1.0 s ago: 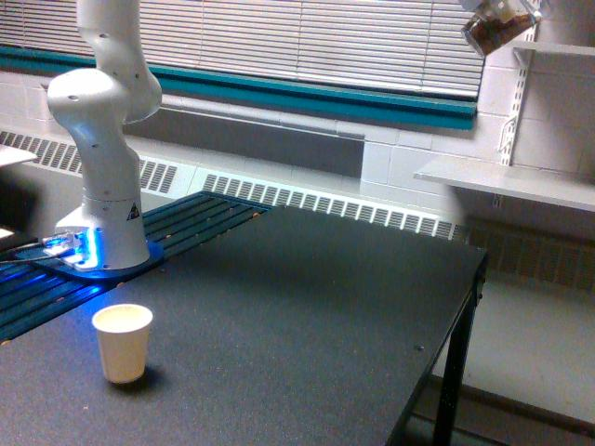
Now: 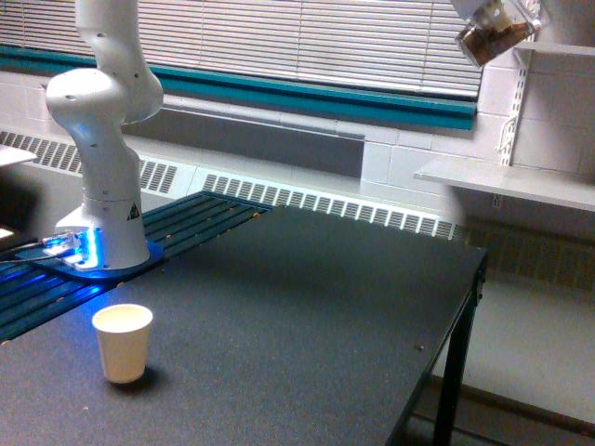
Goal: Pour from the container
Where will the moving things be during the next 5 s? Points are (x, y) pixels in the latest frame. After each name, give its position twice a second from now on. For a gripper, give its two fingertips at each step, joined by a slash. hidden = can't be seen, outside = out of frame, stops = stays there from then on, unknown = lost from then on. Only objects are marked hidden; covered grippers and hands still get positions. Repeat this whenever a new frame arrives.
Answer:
clear glass container: (498, 29) (462, 36) (363, 60) (239, 74) (151, 130) (99, 197) (89, 210) (85, 226) (81, 237) (79, 242) (68, 246)
brown nuts: (491, 42) (456, 52) (351, 82) (223, 99) (133, 155) (88, 216) (78, 224) (71, 236) (70, 246) (70, 250) (59, 255)
gripper: (505, 32)/(503, 32) (465, 43)/(464, 45) (364, 75)/(366, 76) (238, 92)/(242, 94) (146, 151)/(150, 153) (96, 212)/(100, 212) (85, 219)/(90, 220) (82, 235)/(86, 235) (80, 245)/(84, 245) (81, 247)/(84, 248) (65, 253)/(68, 253)

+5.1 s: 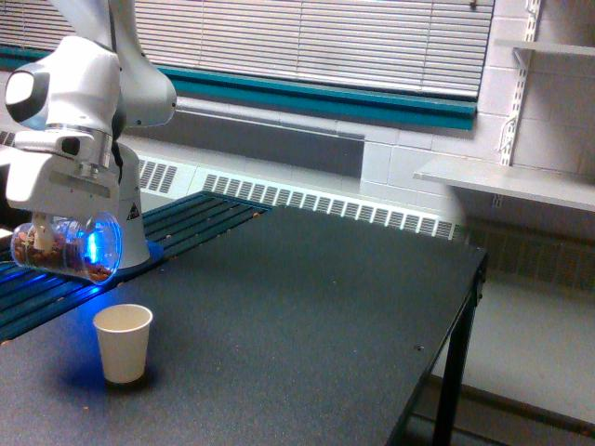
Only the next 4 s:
brown nuts: (57, 256) (56, 256) (55, 257) (61, 261) (72, 262) (89, 277) (101, 292) (113, 308) (123, 321)

